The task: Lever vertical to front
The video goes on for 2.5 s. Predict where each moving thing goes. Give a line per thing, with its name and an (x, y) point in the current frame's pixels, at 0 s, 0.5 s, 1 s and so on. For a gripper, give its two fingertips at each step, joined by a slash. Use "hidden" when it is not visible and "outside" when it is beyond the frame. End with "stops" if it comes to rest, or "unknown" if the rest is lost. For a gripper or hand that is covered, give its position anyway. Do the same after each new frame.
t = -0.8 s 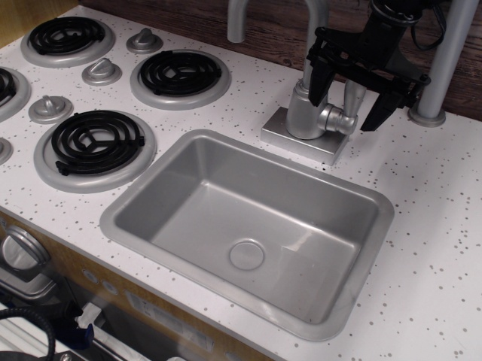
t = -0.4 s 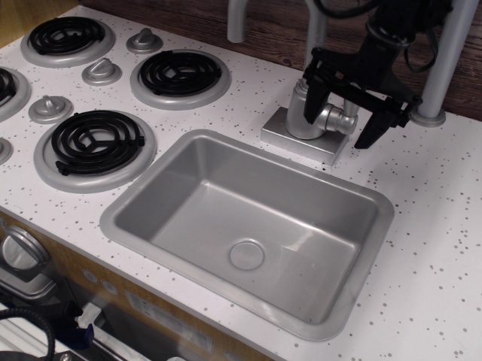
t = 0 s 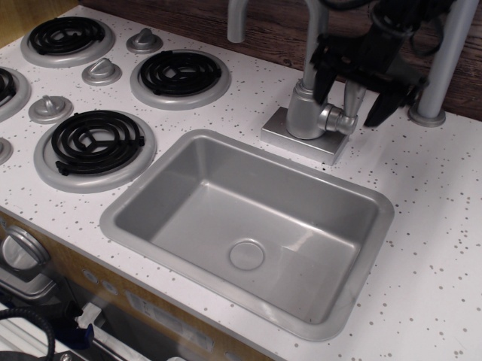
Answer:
silver faucet lever: (352, 102) (353, 102) (353, 102) (348, 112) (341, 127) (339, 134)
black robot gripper: (319, 102)/(370, 125) (334, 86)/(380, 107) (340, 93)/(367, 105) (330, 111)/(358, 122) (320, 137)/(349, 148) (317, 149)/(345, 159)

